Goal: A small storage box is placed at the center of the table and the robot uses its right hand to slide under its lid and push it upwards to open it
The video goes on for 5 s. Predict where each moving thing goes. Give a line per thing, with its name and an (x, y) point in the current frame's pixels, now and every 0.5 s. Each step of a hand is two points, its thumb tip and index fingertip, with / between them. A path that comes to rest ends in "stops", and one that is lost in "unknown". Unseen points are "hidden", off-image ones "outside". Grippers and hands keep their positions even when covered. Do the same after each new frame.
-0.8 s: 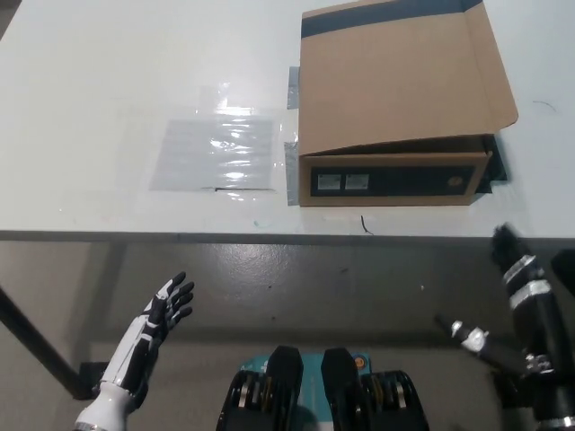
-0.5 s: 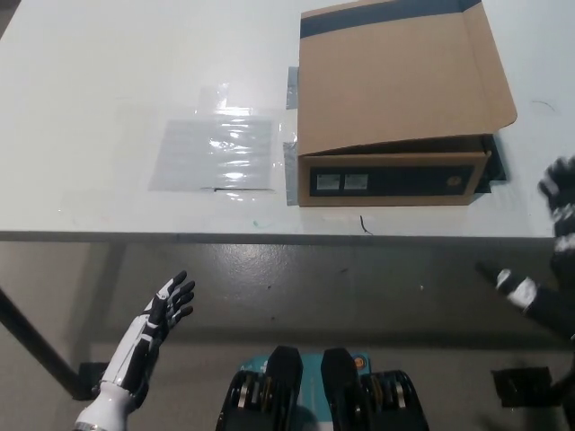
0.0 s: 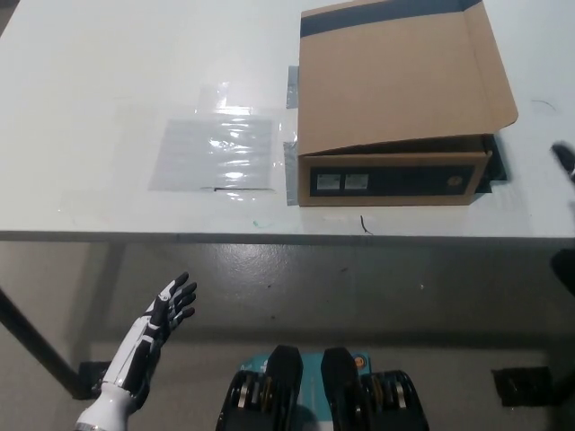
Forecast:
brown cardboard box lid: (402, 75) (404, 74) (404, 74) (404, 74) (404, 74) (402, 64) (395, 48) (331, 46) (258, 47) (212, 81) (208, 82)
left robot hand: (186, 274)/(195, 285) (186, 275)/(196, 285) (187, 274)/(196, 284) (187, 274)/(196, 283) (187, 273)/(196, 283) (187, 273)/(196, 282) (187, 271)/(197, 281) (188, 269)/(197, 280) (193, 264)/(202, 274) (200, 256)/(209, 266) (202, 258)/(210, 268)
right robot hand: (556, 146)/(573, 67) (571, 63)/(573, 38) (547, 65)/(567, 42) (528, 74)/(561, 56) (514, 70)/(553, 51) (489, 58)/(530, 40) (453, 48)/(498, 32) (351, 22)/(391, 12) (243, 41)/(284, 12) (174, 121)/(217, 64) (189, 82)/(232, 39)

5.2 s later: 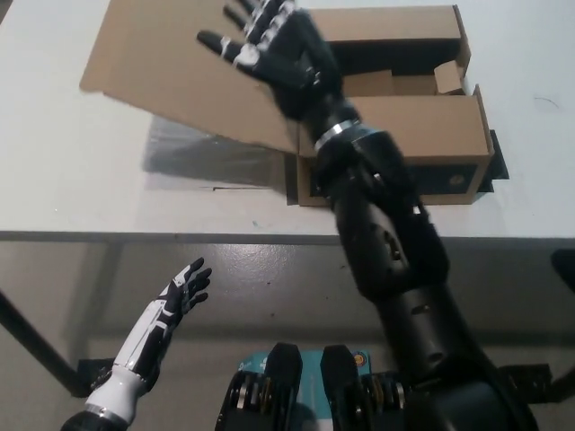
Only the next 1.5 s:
brown cardboard box lid: (199, 61) (199, 69) stops
right robot hand: (199, 36)/(244, 0) (337, 4)/(395, 0) (487, 202)/(567, 85) (472, 313)/(552, 211)

